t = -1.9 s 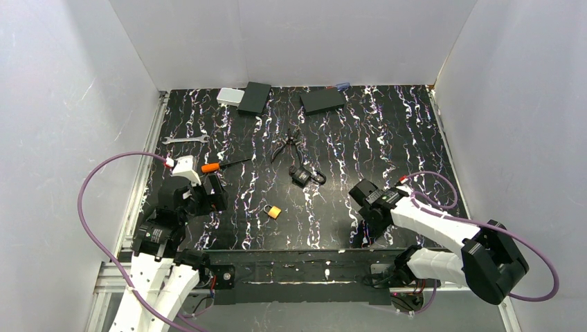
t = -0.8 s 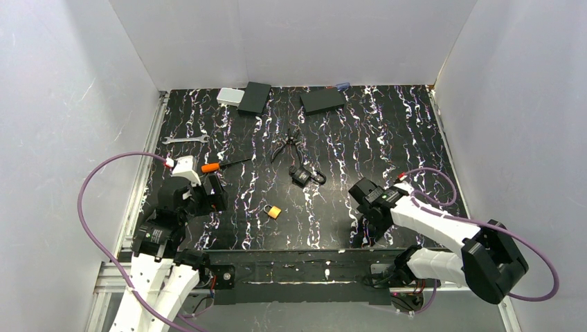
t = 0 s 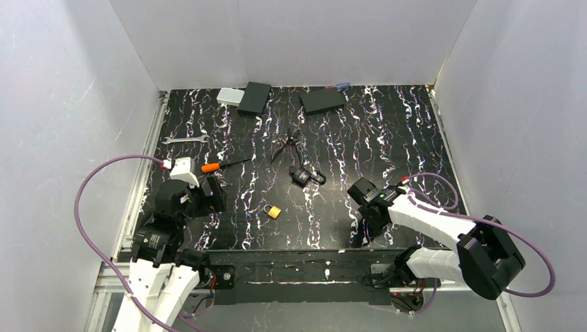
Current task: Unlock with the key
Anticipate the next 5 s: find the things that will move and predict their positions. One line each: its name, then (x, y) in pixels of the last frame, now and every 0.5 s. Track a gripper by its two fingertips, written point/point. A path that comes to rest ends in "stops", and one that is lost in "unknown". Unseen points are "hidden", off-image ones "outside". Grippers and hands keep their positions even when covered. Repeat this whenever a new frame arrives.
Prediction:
robot's left gripper: (200, 194)/(227, 193) (201, 195)/(227, 194) (201, 195)/(227, 194) (200, 195)/(227, 194) (200, 195)/(226, 194) (199, 195)/(226, 194) (199, 195)/(226, 194) (199, 194)/(226, 193) (241, 197)/(255, 203) (257, 199)/(261, 204) (270, 206)/(272, 211)
robot's right gripper: (367, 213)/(375, 223) (364, 206)/(374, 216) (358, 205)/(376, 211) (358, 211)/(366, 213) (362, 210)/(383, 217) (365, 220)/(377, 224) (364, 216)/(364, 216) (349, 210)/(349, 210) (306, 205)/(306, 205) (277, 210)/(277, 210) (270, 211)/(270, 211)

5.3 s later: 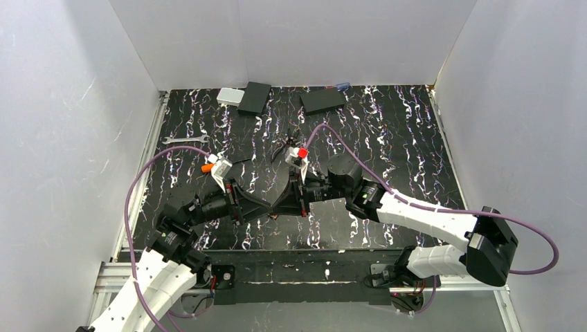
small silver key: (270, 210) (270, 209) (270, 207) (267, 201) (265, 195) (263, 194) hidden hidden hidden hidden hidden
robot's left gripper: (270, 206)/(271, 209) (270, 205)/(270, 205) (269, 203)/(269, 203) (265, 197)/(265, 197) (262, 193)/(262, 193) (261, 193)/(261, 193) (260, 193)/(260, 193) (259, 193)/(260, 195) (244, 199)/(260, 204) (237, 223)/(260, 215) (251, 222)/(269, 211)
robot's right gripper: (269, 211)/(269, 211) (270, 212)/(270, 212) (270, 217)/(271, 205) (272, 210)/(274, 199) (267, 208)/(269, 199) (265, 208)/(266, 203) (263, 205)/(264, 202) (263, 204)/(263, 203) (285, 205)/(285, 205) (311, 207)/(312, 207) (319, 209)/(319, 209)

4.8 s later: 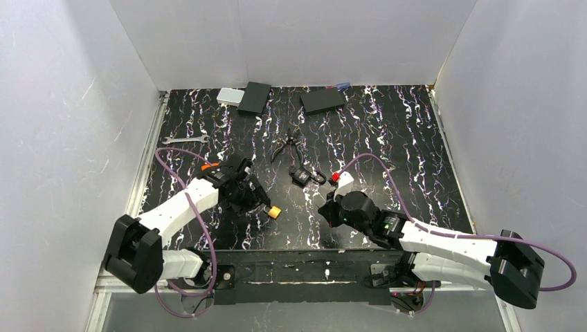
small brass padlock: (272, 212) (272, 212) (272, 212) (272, 212) (274, 213) (272, 216) (274, 205) (276, 197) (277, 192) (270, 179) (259, 163)
robot's left gripper: (252, 220)/(270, 209) (261, 213)/(279, 202) (264, 218)/(280, 207) (265, 219)/(279, 209) (272, 215)/(277, 211) (270, 218)/(276, 213) (275, 205)/(279, 200) (274, 198)/(278, 193) (275, 190)/(277, 186) (266, 174)/(267, 172) (257, 157)/(256, 158)
robot's right gripper: (320, 209)/(320, 209) (321, 209)/(321, 209) (324, 208)/(324, 208) (326, 208)/(326, 208) (326, 208)/(326, 208) (328, 207)/(328, 207) (321, 205)/(321, 205) (306, 206)/(306, 206) (289, 213)/(289, 213) (272, 210)/(272, 210) (255, 205)/(255, 205)

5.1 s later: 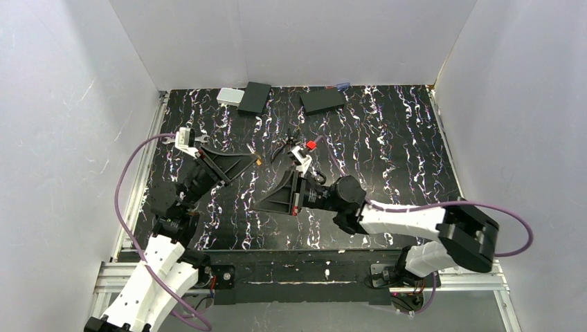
small brass padlock: (257, 159) (253, 156) (247, 159) (242, 162) (242, 163) (241, 163) (241, 164) (241, 164) (240, 164) (239, 168) (239, 170)
small silver key: (252, 208) (249, 199) (253, 192) (256, 186) (253, 185) (250, 184) (249, 185) stops
robot's left gripper: (256, 156)/(256, 158) (253, 154)/(250, 159) (246, 158)/(242, 166) (246, 158)/(241, 167) (246, 158)/(241, 166) (243, 160)/(239, 169) (243, 159)/(239, 168) (243, 160)/(239, 169) (243, 162)/(238, 171) (242, 165)/(238, 175) (243, 169)/(239, 178)
robot's right gripper: (254, 205)/(254, 205) (250, 200)/(250, 200) (255, 187)/(255, 187) (260, 187)/(260, 187) (256, 186)/(256, 186) (251, 185)/(251, 185) (251, 187)/(251, 187) stops

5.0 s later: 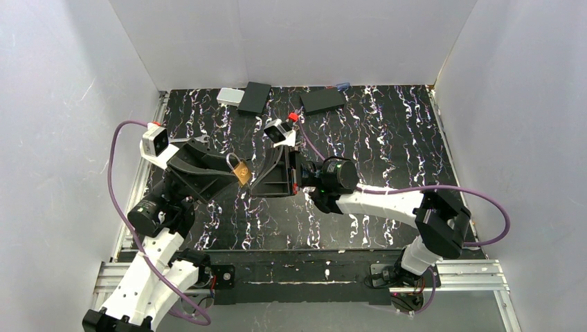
small brass padlock: (239, 170) (241, 171) (243, 171) (240, 171) (240, 171) (239, 171) (235, 173) (235, 176) (241, 179) (240, 183) (236, 174)
robot's left gripper: (243, 168)/(239, 178) (245, 170)/(241, 180) (246, 170)/(242, 180) (242, 167)/(238, 178) (241, 166)/(237, 176) (244, 170)/(240, 181) (238, 172)/(235, 184) (240, 173)/(237, 186) (245, 178)/(241, 190) (243, 182)/(240, 195) (249, 176)/(240, 206)

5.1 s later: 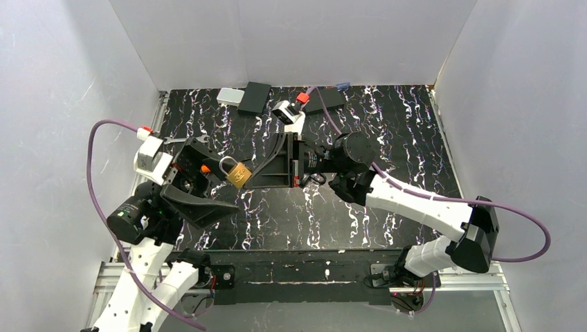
small brass padlock: (236, 172) (241, 166) (244, 169) (246, 171) (247, 170) (250, 167) (254, 167) (257, 170) (268, 166) (277, 161) (280, 159)
small silver key: (245, 185) (249, 178) (252, 180) (254, 181) (254, 181) (254, 179) hidden (264, 182) (273, 177) (280, 173) (283, 170)
robot's left gripper: (248, 174)/(240, 208) (245, 166)/(244, 198) (245, 163)/(247, 178) (247, 168)/(248, 176) (250, 169)/(250, 173) (252, 167)/(252, 168) (258, 169)/(258, 170) (259, 174)/(259, 174) (273, 173)/(273, 173) (283, 156)/(283, 156) (283, 159)/(284, 159)
robot's right gripper: (246, 182)/(246, 182) (249, 174)/(249, 174) (257, 177)/(257, 177) (253, 182)/(253, 181) (253, 181)/(253, 181) (254, 177)/(254, 176) (257, 184)/(262, 175) (275, 196)/(284, 188) (296, 200)/(306, 194) (295, 191)/(308, 185) (287, 182)/(302, 176)

